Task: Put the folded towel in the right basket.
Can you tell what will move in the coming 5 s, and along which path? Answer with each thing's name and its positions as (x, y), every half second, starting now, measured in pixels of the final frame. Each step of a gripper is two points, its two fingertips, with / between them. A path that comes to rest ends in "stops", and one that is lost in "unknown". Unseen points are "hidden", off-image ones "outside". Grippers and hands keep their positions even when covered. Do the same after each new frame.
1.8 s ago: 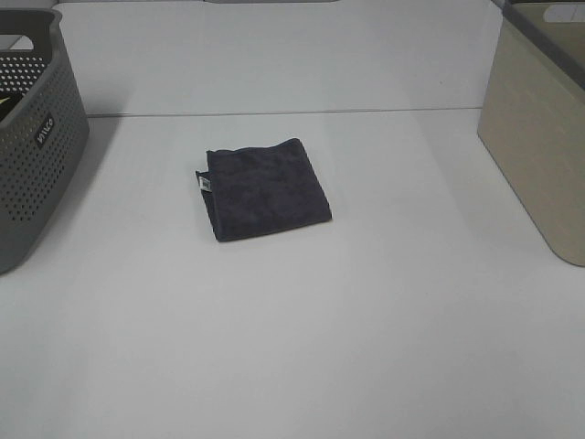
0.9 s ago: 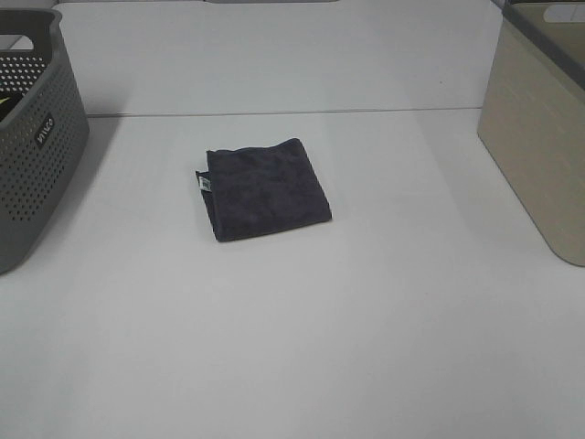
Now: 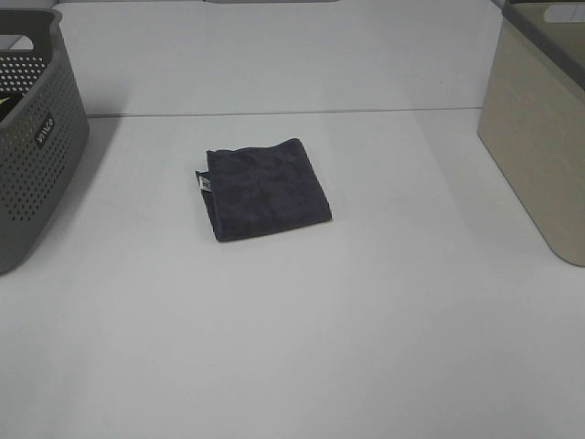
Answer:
black gripper: outside outside outside outside outside outside (542, 57)/(583, 58) (450, 72)/(496, 74) (347, 111)/(392, 116) (311, 157)/(350, 166) (296, 176)/(329, 184)

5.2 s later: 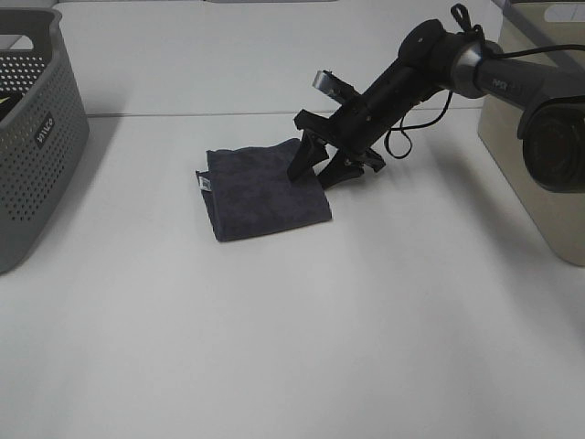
dark folded towel: (265, 190) (262, 190) (323, 124) (389, 53) (475, 6) (570, 18) hidden hidden hidden hidden hidden
black gripper: (292, 179)/(322, 186) (294, 179)/(302, 179) outside outside outside outside outside outside outside outside outside

